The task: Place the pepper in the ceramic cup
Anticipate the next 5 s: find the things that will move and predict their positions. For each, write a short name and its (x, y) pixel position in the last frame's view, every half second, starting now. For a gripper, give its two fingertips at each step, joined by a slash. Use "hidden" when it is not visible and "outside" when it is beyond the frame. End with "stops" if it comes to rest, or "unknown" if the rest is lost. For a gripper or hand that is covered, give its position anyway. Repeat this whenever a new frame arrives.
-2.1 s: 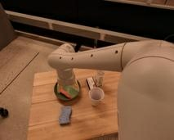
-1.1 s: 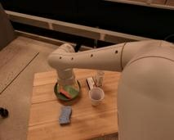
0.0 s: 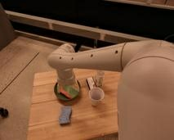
robot's right gripper: (61, 92)/(78, 91) (53, 92)/(70, 85) (48, 91)/(64, 80) (56, 91)/(71, 83) (65, 88)/(78, 81) (65, 88)/(78, 81) (66, 87)/(78, 79) (60, 88)/(70, 80) (59, 94)/(68, 86) (60, 94)/(69, 87) (64, 91)/(66, 90)

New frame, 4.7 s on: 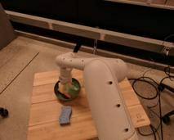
orange-red pepper: (65, 93) (67, 91) (71, 86) (80, 80) (82, 81) (84, 83) (85, 85) (85, 84) (88, 83) (90, 86) (91, 86)
robot's right gripper: (61, 93)/(67, 89) (65, 90)/(66, 89) (69, 85)/(69, 85) (76, 79)/(77, 78) (82, 72)/(83, 72) (82, 82)/(83, 82) (80, 82)/(81, 82) (83, 83)/(84, 82) (84, 79)/(85, 78) (87, 82)/(88, 81) (86, 82)/(87, 81)

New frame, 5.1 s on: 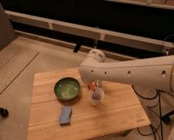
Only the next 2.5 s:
orange-red pepper: (92, 86) (93, 89) (94, 92) (94, 93) (94, 94) (94, 94)
robot's right gripper: (87, 82)/(88, 81) (88, 83)/(89, 83) (90, 87)/(91, 86) (89, 87)/(90, 86) (85, 89)/(94, 86) (82, 91)/(99, 84)

